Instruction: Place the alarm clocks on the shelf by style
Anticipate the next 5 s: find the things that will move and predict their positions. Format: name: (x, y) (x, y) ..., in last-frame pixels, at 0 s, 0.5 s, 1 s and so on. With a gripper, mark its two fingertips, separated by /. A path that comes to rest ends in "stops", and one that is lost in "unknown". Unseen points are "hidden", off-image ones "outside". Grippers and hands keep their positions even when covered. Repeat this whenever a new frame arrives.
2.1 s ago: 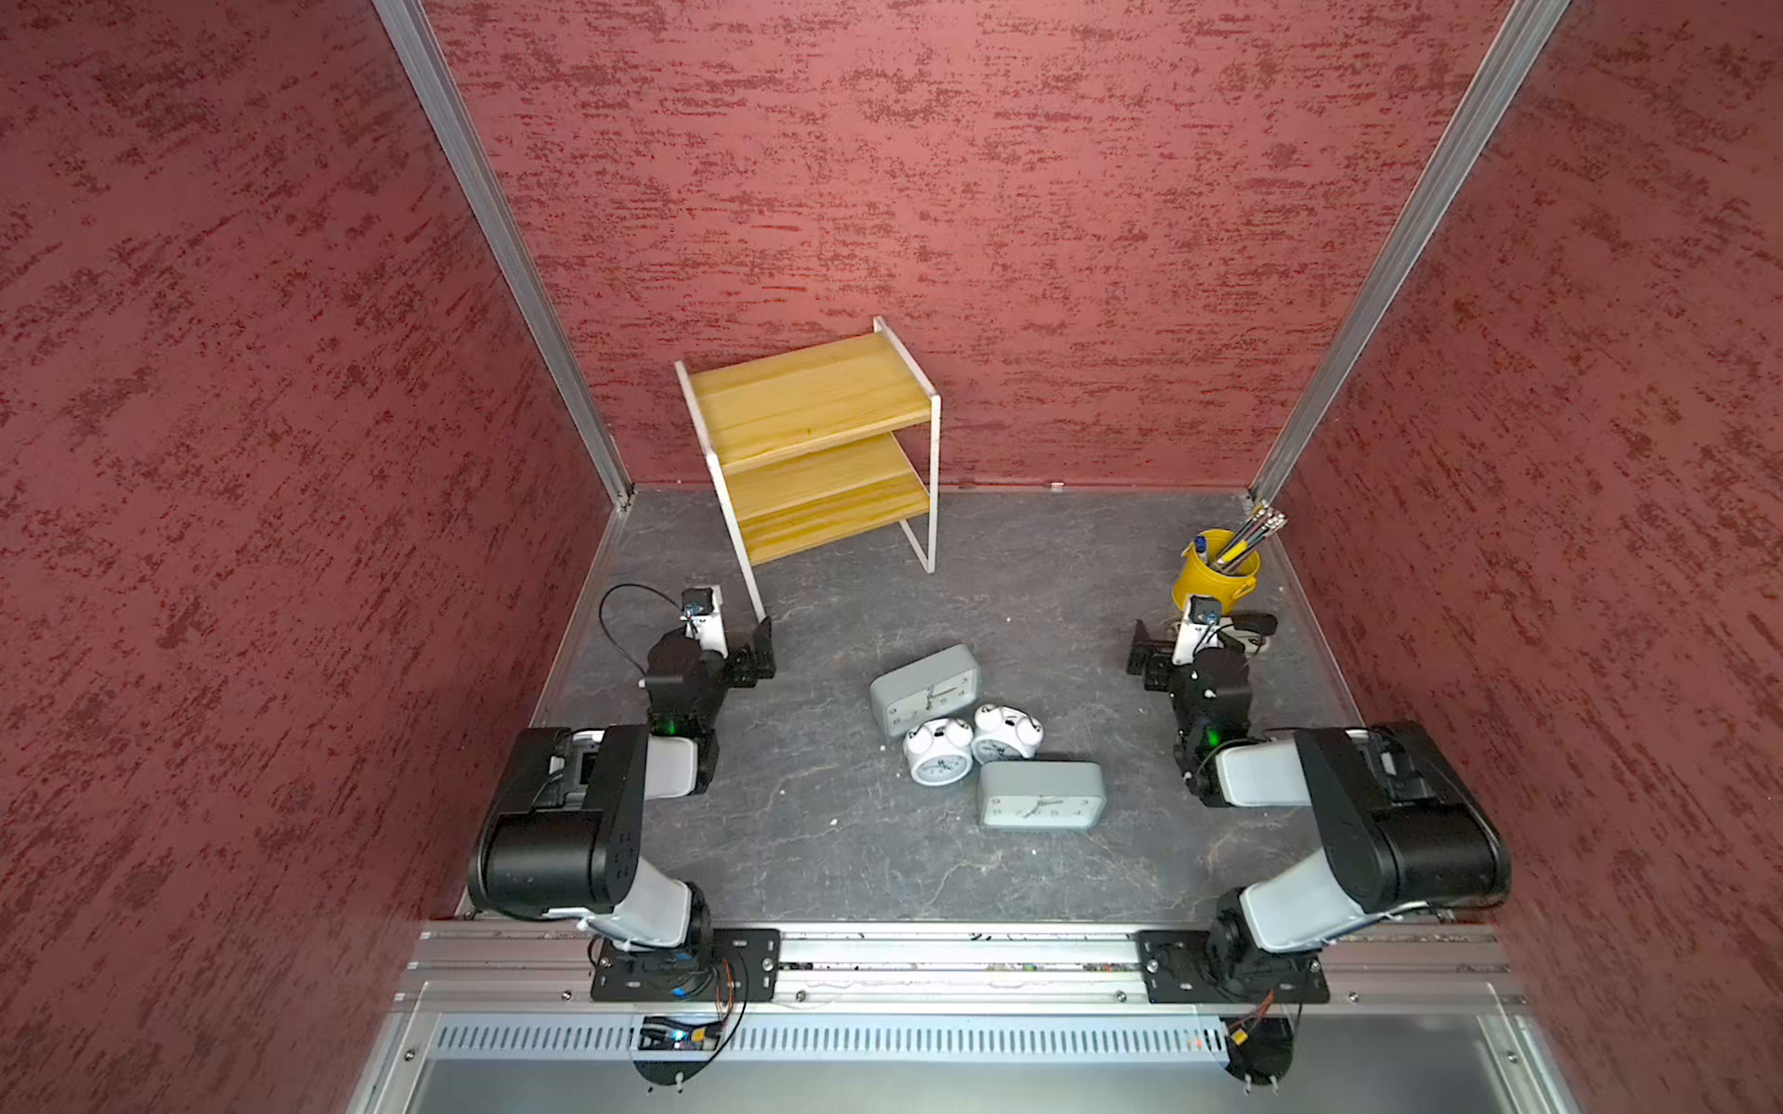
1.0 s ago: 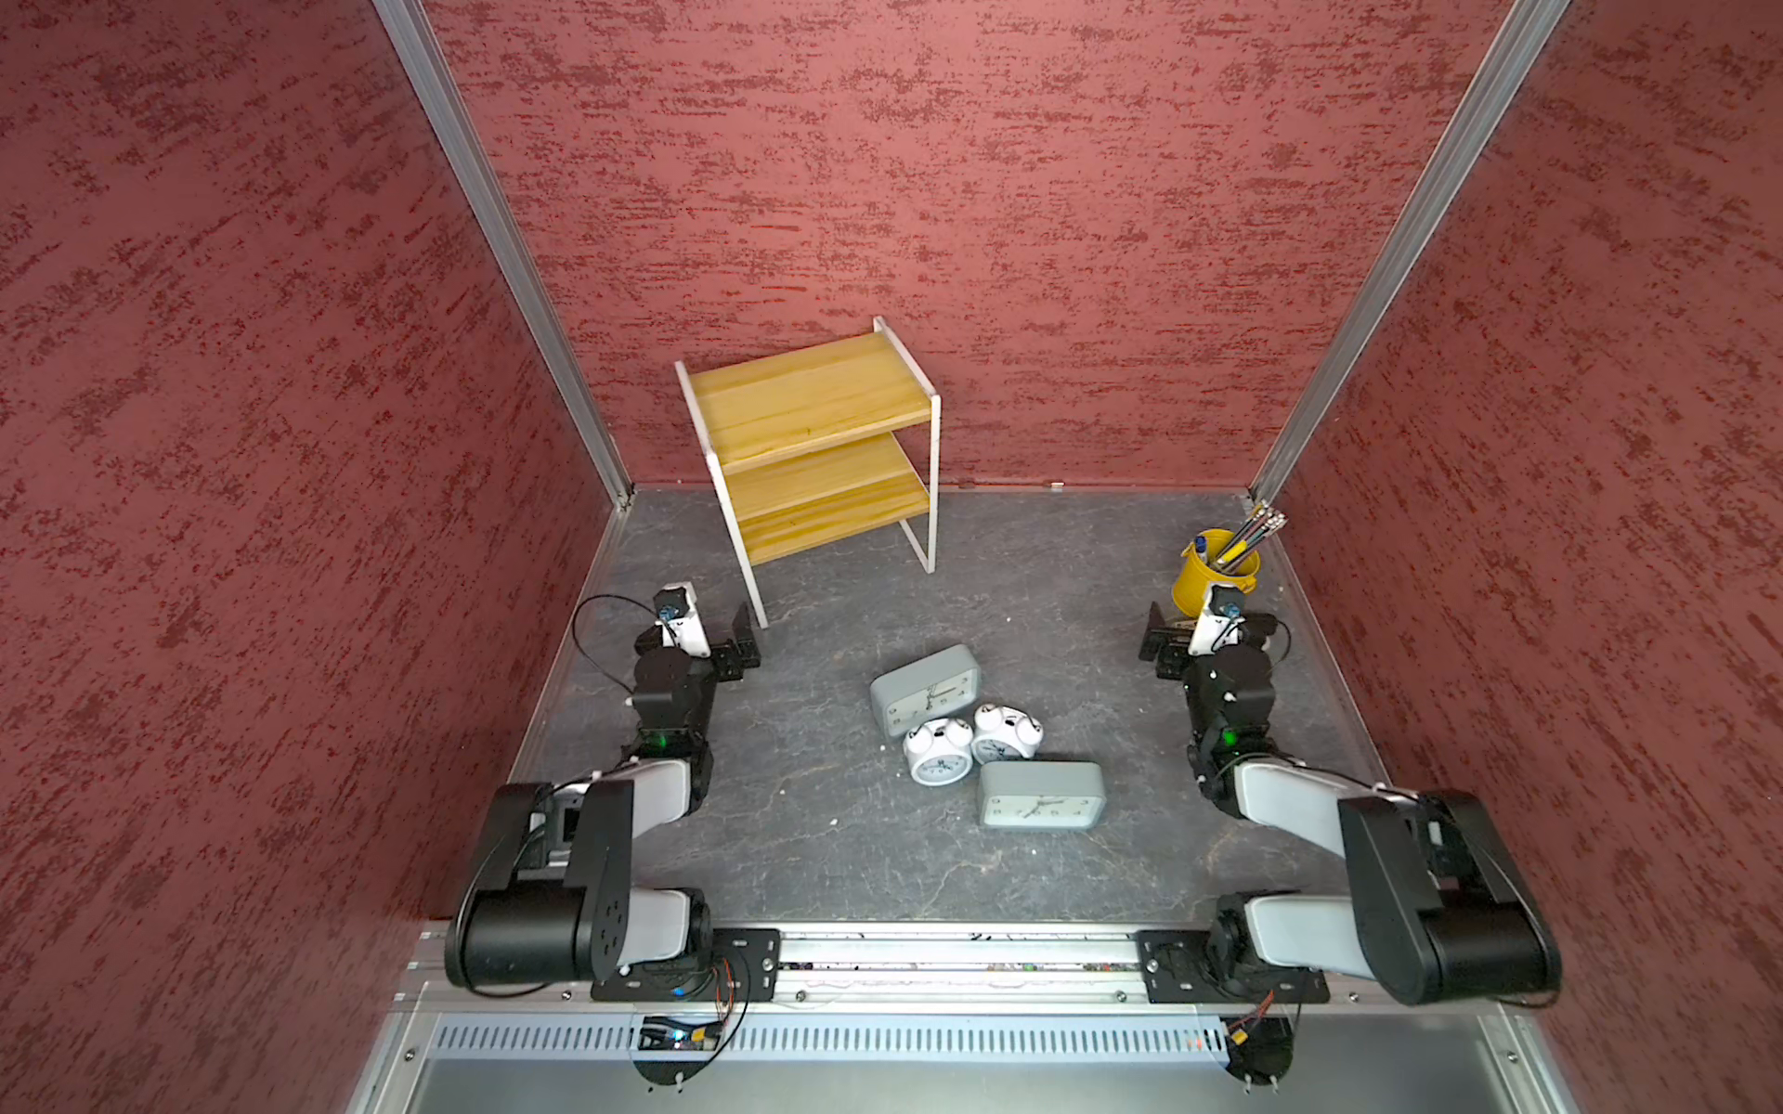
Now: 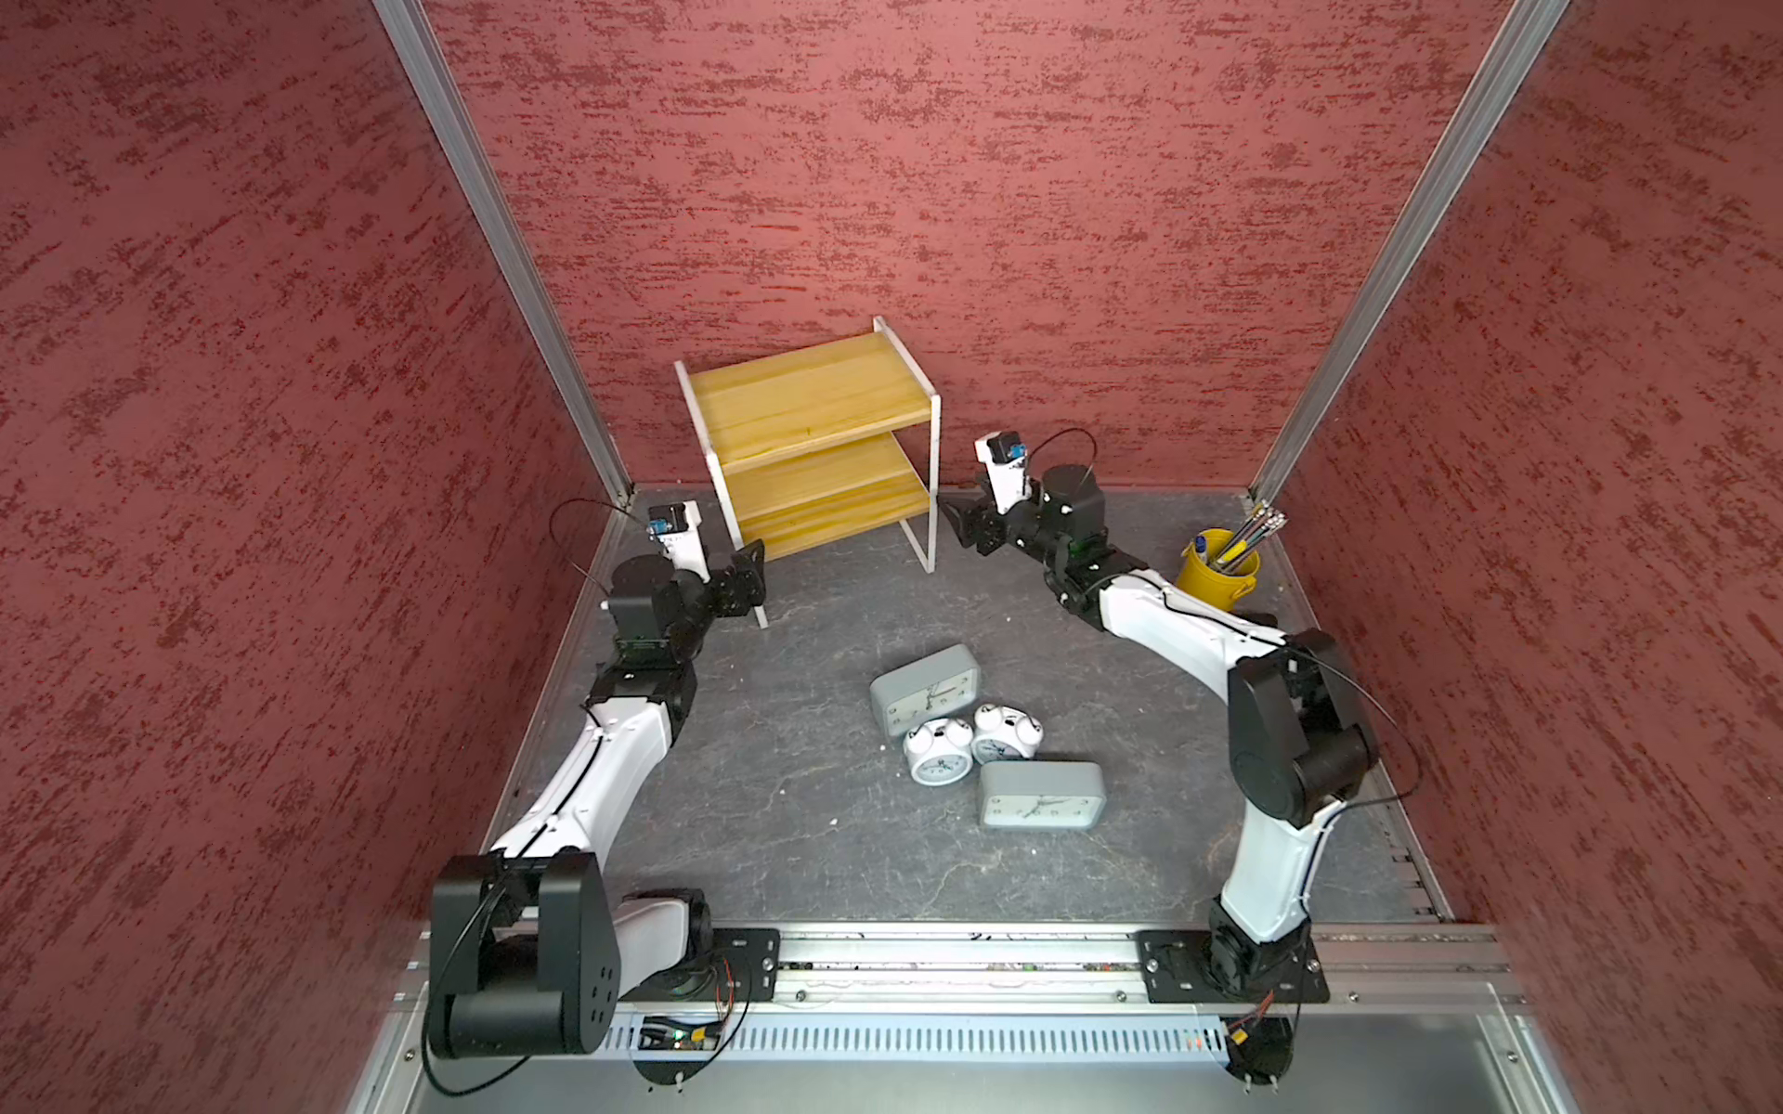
two-tier wooden shelf: (816, 460) (818, 460) (821, 460) (844, 464) (910, 475) (952, 491) stops
robot's left gripper: (708, 548)/(760, 544) (721, 520)/(757, 517) (735, 509)/(750, 508) (757, 507)/(768, 508) (813, 507)/(822, 510) (848, 527)/(856, 531) (852, 534)/(861, 538) (820, 541)/(880, 563) (833, 634)/(887, 659) (860, 681)/(904, 718) (873, 680)/(902, 709)
robot's right gripper: (945, 495)/(981, 475) (922, 452)/(951, 436) (930, 444)/(939, 439) (953, 455)/(960, 452) (1017, 495)/(1025, 492) (1057, 528)/(1067, 525) (1062, 531)/(1075, 527) (1043, 555)/(1100, 537) (1052, 593)/(1116, 570) stops

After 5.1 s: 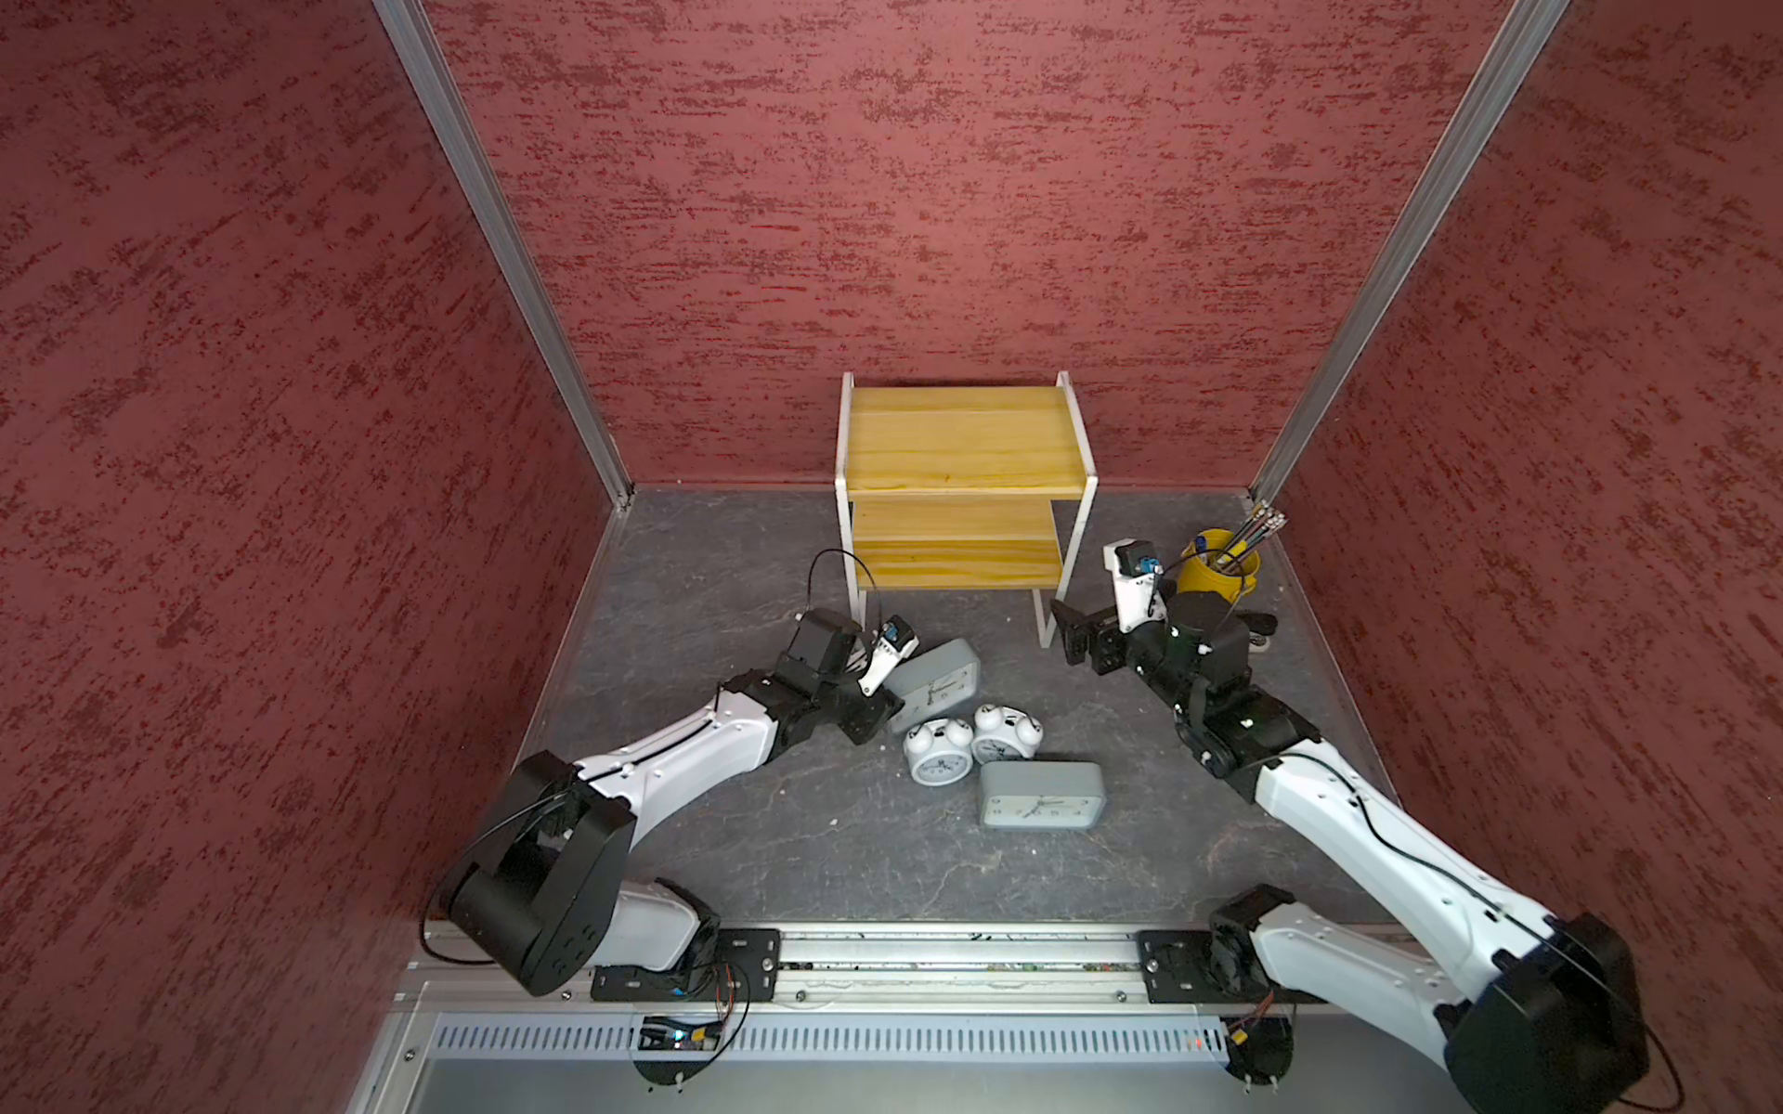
grey rectangular alarm clock: (931, 685) (924, 659) (941, 641) (959, 653) (964, 666) (964, 661) (964, 649) (963, 649) (962, 649) (929, 644) (875, 637)
robot's left gripper: (878, 683)/(900, 705) (870, 672)/(891, 693) (885, 625)/(904, 652) (903, 639)/(914, 671) (910, 641)/(919, 675) (909, 642)/(918, 675) (884, 599)/(911, 659) (893, 606)/(911, 669) (902, 616)/(911, 657) (892, 621)/(902, 650) (829, 617)/(850, 642)
robot's right gripper: (1053, 604)/(1118, 581) (1044, 618)/(1105, 588) (1001, 648)/(1039, 593) (997, 664)/(1026, 600) (998, 679)/(1012, 621) (1000, 675)/(1004, 644) (1002, 652)/(1008, 621) (1004, 652)/(1007, 619) (1002, 653)/(1004, 621) (1000, 638)/(1013, 591) (1044, 592)/(1087, 560)

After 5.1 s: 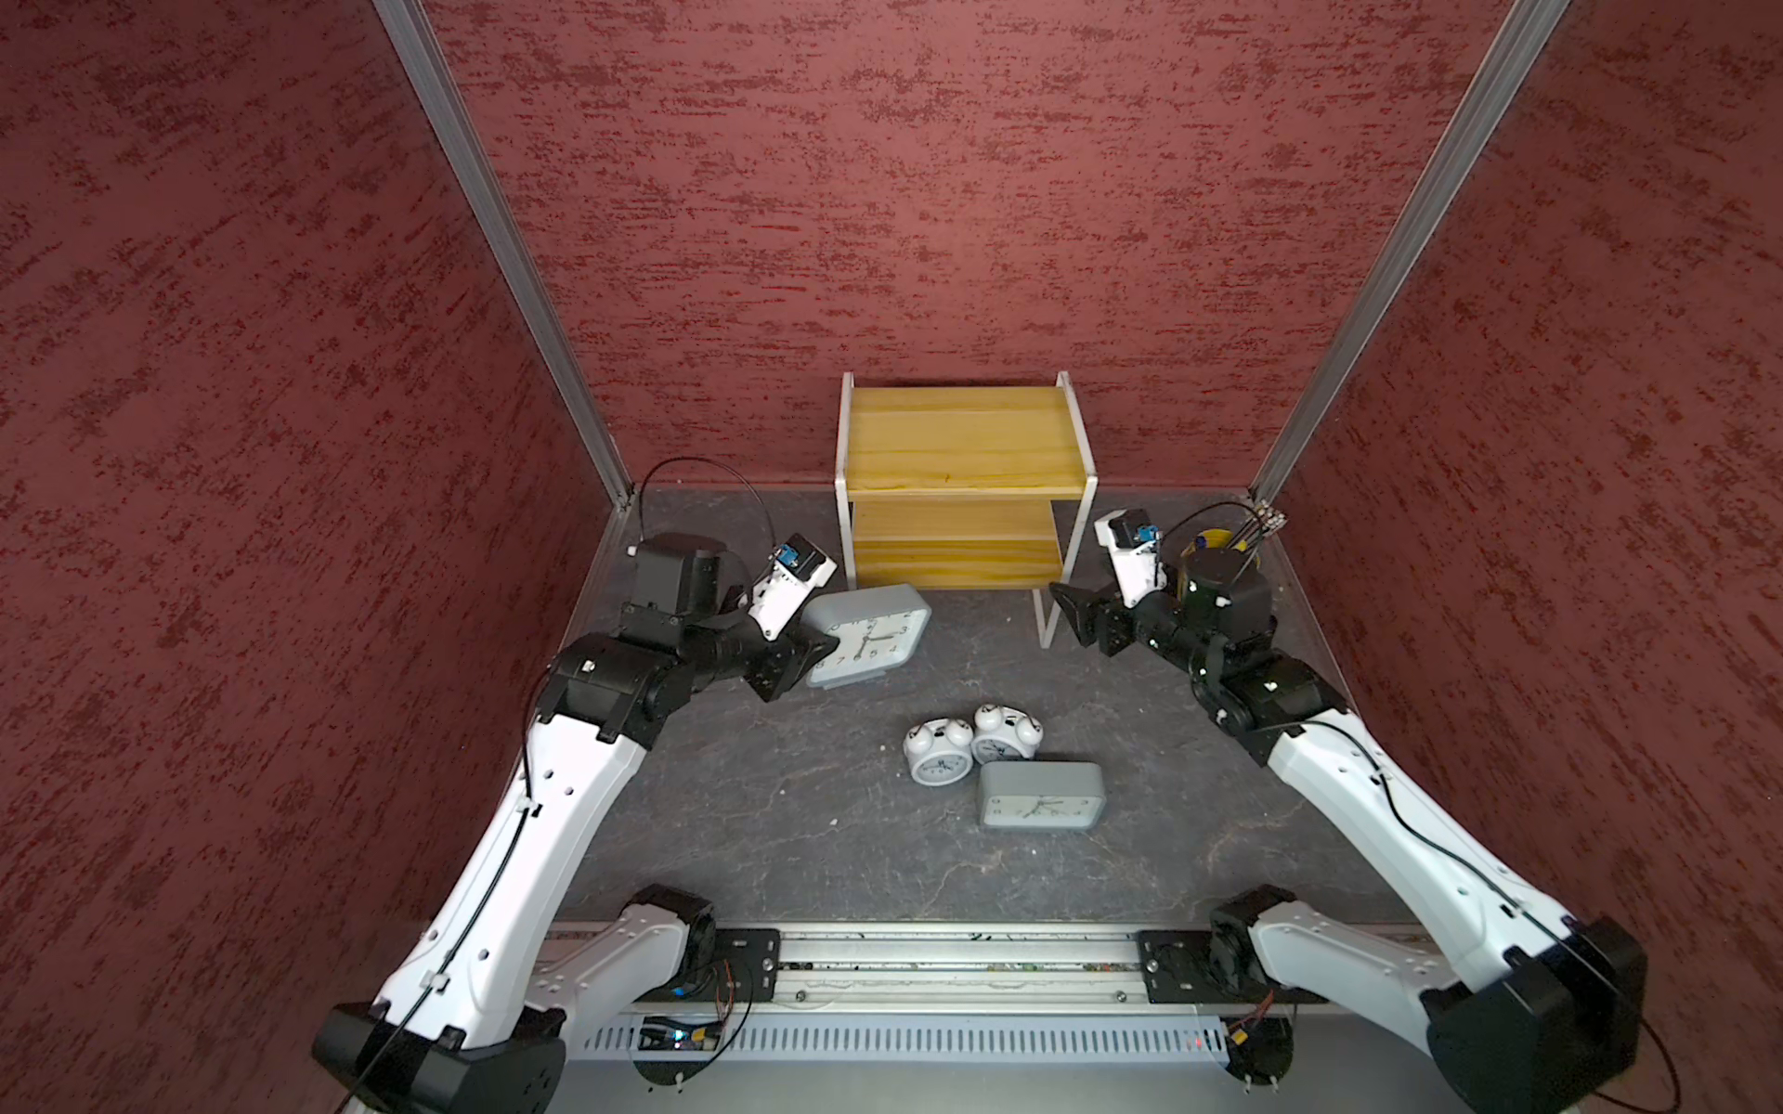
grey rectangular alarm clock: (864, 635) (766, 584) (781, 549) (825, 518) (870, 526) (897, 524) stops
robot's left gripper: (811, 618)/(834, 642) (718, 591)/(749, 602) (721, 526)/(750, 535) (779, 510)/(802, 524) (819, 508)/(837, 524) (851, 506)/(866, 524) (850, 494)/(876, 524) (827, 499)/(864, 535) (831, 504)/(850, 522) (849, 513)/(858, 522) (855, 515)/(863, 524)
robot's right gripper: (1054, 586)/(1099, 560) (1062, 543)/(1106, 529) (1064, 522)/(1094, 515) (1067, 516)/(1080, 512) stops

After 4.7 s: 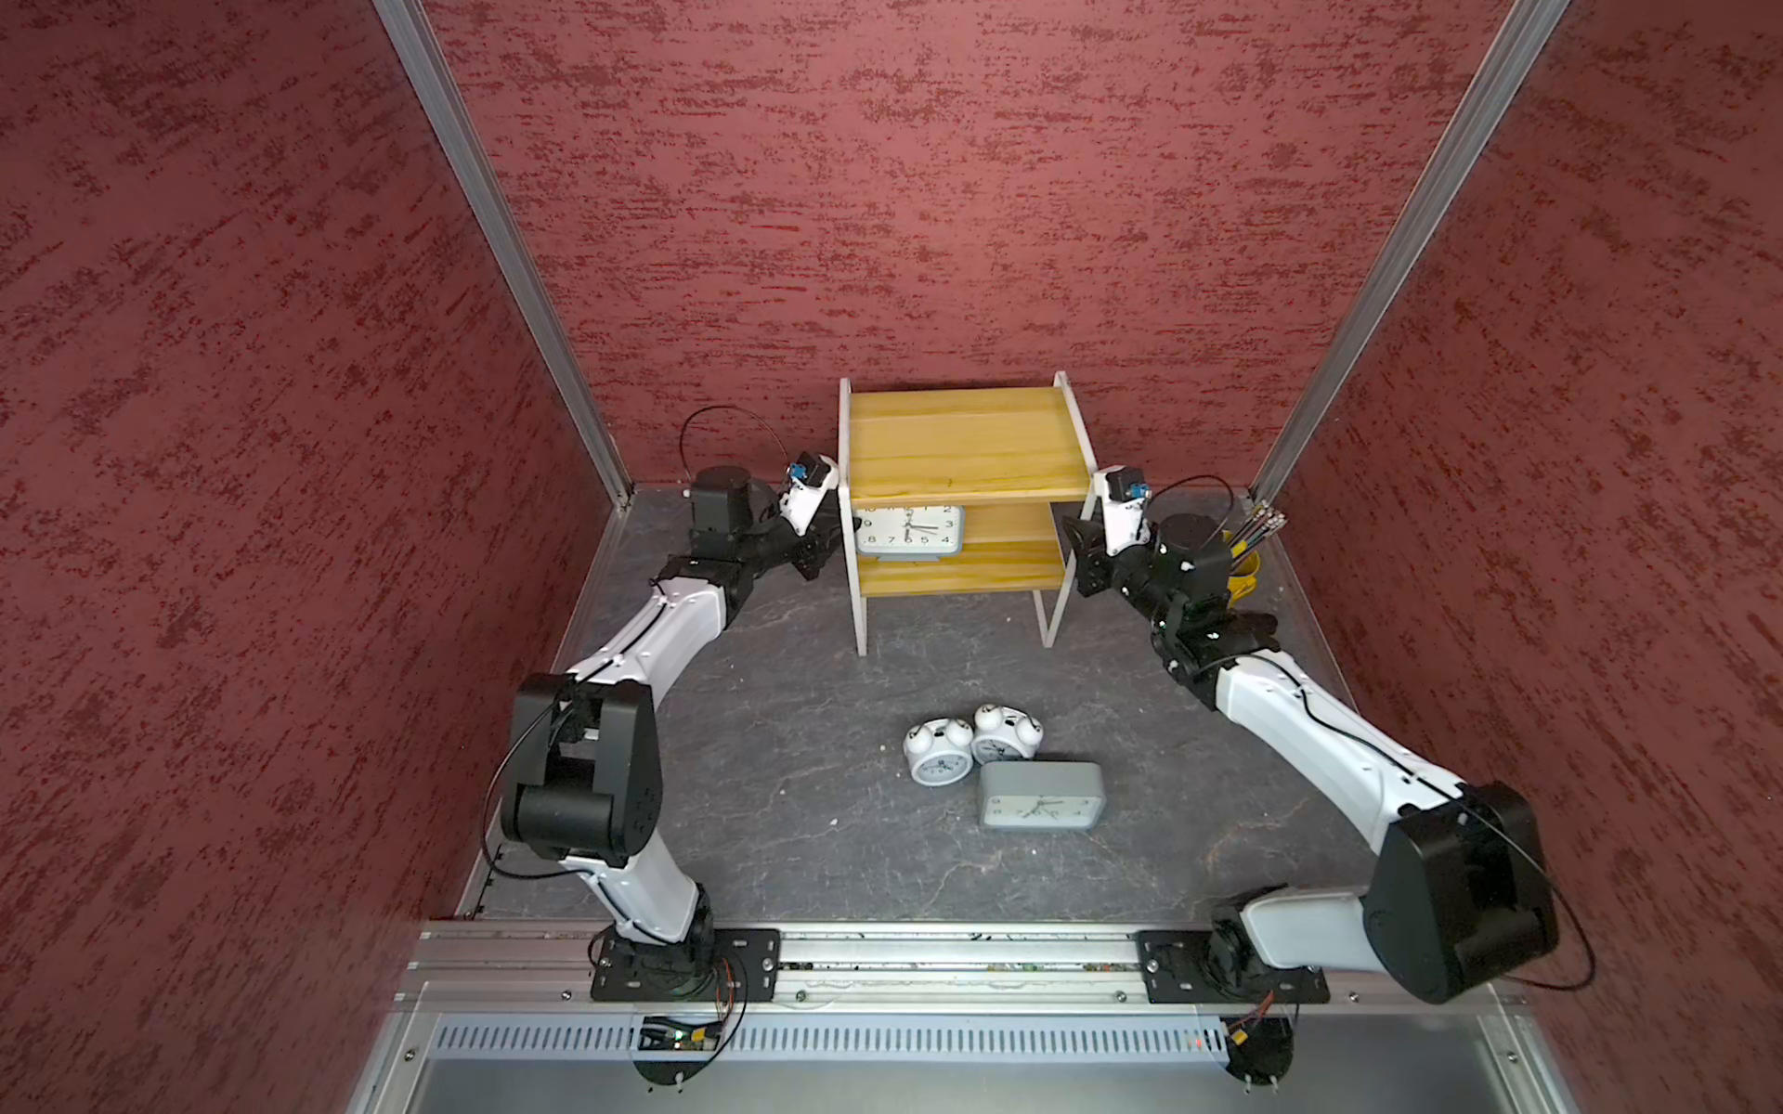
grey rectangular alarm clock: (1039, 794) (1039, 794) (1039, 794) (1039, 794) (1039, 794) (1039, 794) (1039, 794) (1039, 794) (1039, 794) (1039, 799) (983, 674)
robot's left gripper: (852, 514)/(860, 522) (853, 512)/(866, 525) (822, 490)/(859, 519) (780, 487)/(830, 516) (795, 543)/(845, 577) (876, 649)/(909, 698) (967, 739)/(979, 798) (1000, 744)/(1009, 800) (1006, 753)/(1013, 806) (1004, 773)/(1008, 807) (943, 658)/(956, 689)
robot's right gripper: (1063, 521)/(1076, 516) (1063, 521)/(1075, 516) (1062, 522)/(1074, 517) (1057, 528)/(1085, 518) (1077, 556)/(1125, 538) (1089, 631)/(1135, 614) (1087, 643)/(1134, 626) (1086, 646)/(1134, 629) (1085, 649)/(1133, 631) (1085, 649)/(1133, 631) (1058, 614)/(1101, 582)

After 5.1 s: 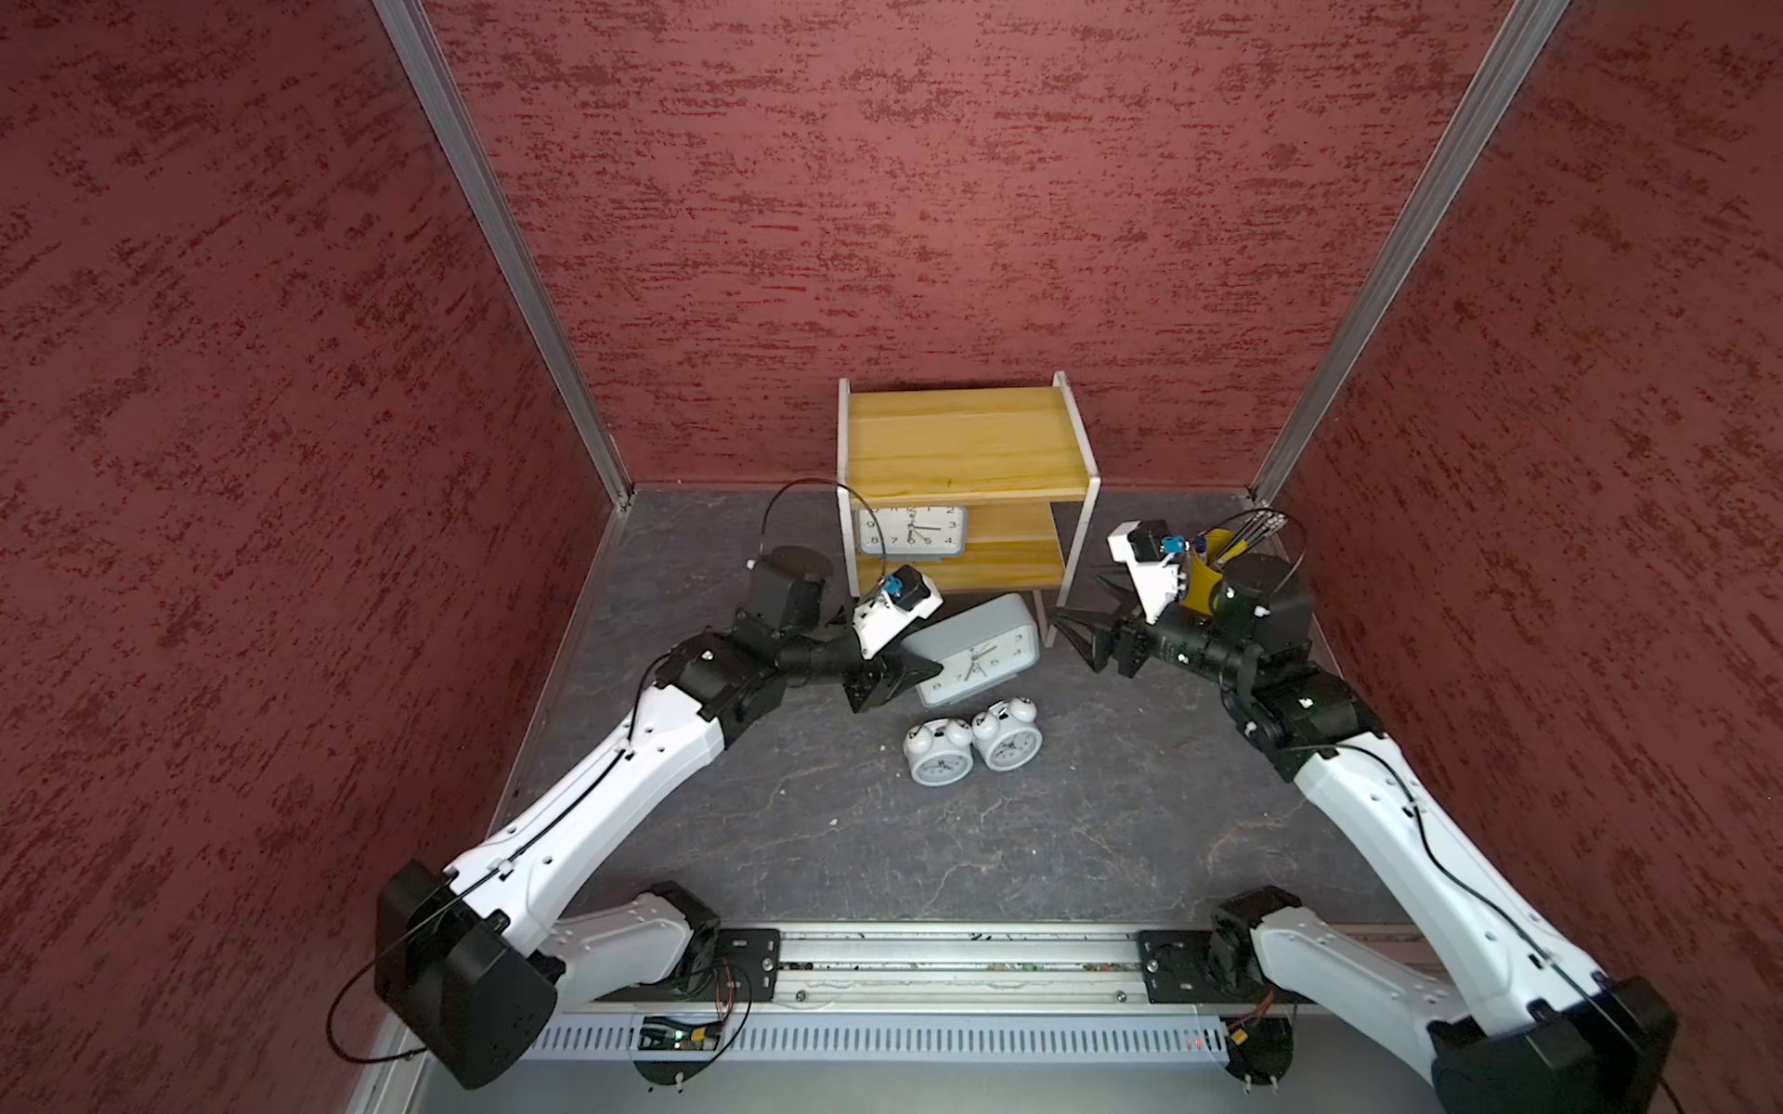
grey rectangular alarm clock: (972, 649) (961, 638) (969, 648) (975, 660) (979, 651) (996, 584) (1058, 454) (1167, 387) (1170, 451) (1139, 502) (1095, 518)
robot's left gripper: (925, 639)/(940, 669) (908, 620)/(919, 651) (919, 627)/(924, 660) (927, 632)/(932, 664) (921, 584)/(941, 653) (829, 523)/(881, 580) (821, 507)/(870, 540) (832, 507)/(862, 525) (827, 501)/(847, 510) stops
robot's right gripper: (1047, 612)/(1085, 574) (1026, 644)/(1040, 601) (1028, 663)/(1031, 626) (1026, 662)/(1026, 633) (1029, 654)/(1032, 626) (1044, 597)/(1054, 569) (1107, 471)/(1129, 445) (1205, 416)/(1236, 407) (1198, 470)/(1228, 466) (1165, 522)/(1192, 517) (1125, 525)/(1147, 514)

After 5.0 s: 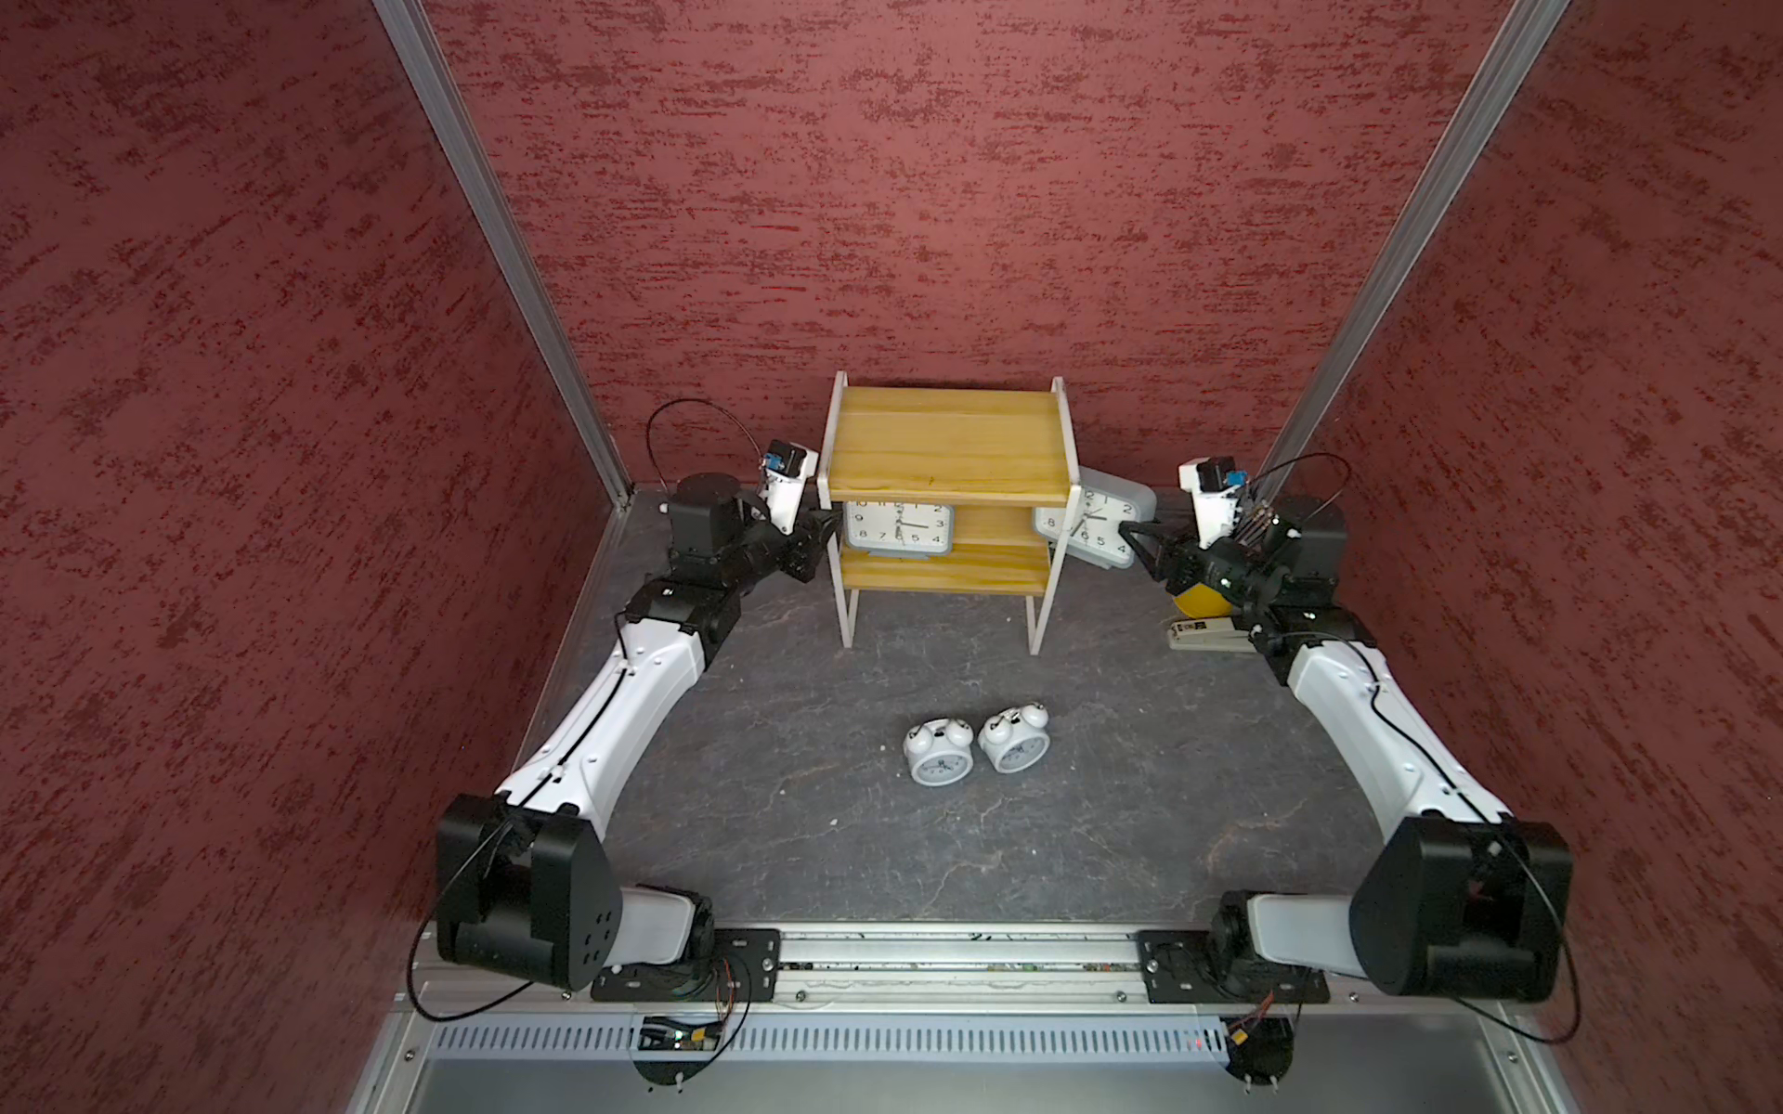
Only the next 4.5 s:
grey rectangular alarm clock: (1095, 518) (1059, 527) (1028, 529) (1013, 529) stops
robot's right gripper: (1125, 525)/(1147, 514) (1086, 532)/(1104, 519) (1061, 532)/(1076, 517) (1053, 536)/(1066, 520) (1049, 537)/(1062, 521) (1055, 538)/(1084, 510) (1072, 542)/(1086, 530) (1068, 541)/(1077, 534) stops

